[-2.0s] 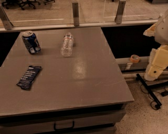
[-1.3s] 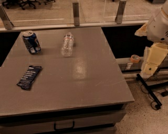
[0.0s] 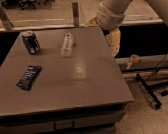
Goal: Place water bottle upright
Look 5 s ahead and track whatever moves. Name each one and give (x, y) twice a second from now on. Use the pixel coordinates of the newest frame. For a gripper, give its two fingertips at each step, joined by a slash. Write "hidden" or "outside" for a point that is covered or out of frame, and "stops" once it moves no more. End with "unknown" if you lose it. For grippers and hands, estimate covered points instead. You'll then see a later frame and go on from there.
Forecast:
robot gripper with yellow fingers: (85, 26)/(114, 55) (83, 25)/(113, 53) (71, 25)/(102, 47) (59, 26)/(90, 41) (52, 26)/(85, 36) (52, 27)/(84, 37) (50, 33)/(81, 43) (51, 39)/(79, 47) (55, 46)/(75, 49) (57, 47)/(73, 49) (57, 47)/(73, 49)

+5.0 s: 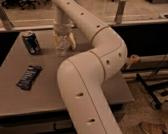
clear plastic water bottle: (65, 45) (65, 45) (60, 45) (61, 45) (61, 44) (60, 42) (59, 36) (69, 27) (69, 23) (64, 19) (61, 15)
robot gripper with yellow fingers: (57, 47)/(73, 49) (57, 47)/(73, 49) (54, 46)/(65, 49) (54, 46)/(66, 49) (54, 46)/(65, 49) (53, 44)/(65, 47) (51, 39)/(64, 40) (60, 31)/(75, 32) (60, 27)/(72, 25) (56, 25)/(63, 19) (53, 21)/(58, 14)

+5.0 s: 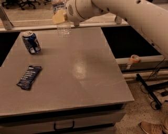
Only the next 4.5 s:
clear plastic water bottle: (61, 15) (61, 20) (63, 24) (64, 29) (62, 34) (59, 39) (57, 43) (56, 46) stops
robot gripper with yellow fingers: (53, 21)/(58, 14) (53, 28)/(58, 21) (55, 31)/(59, 24) (56, 36)/(59, 29) (55, 42)/(58, 34) (53, 48)/(57, 39) (50, 52)/(55, 43) (50, 55)/(55, 46) (50, 59)/(60, 44) (49, 63)/(68, 41)

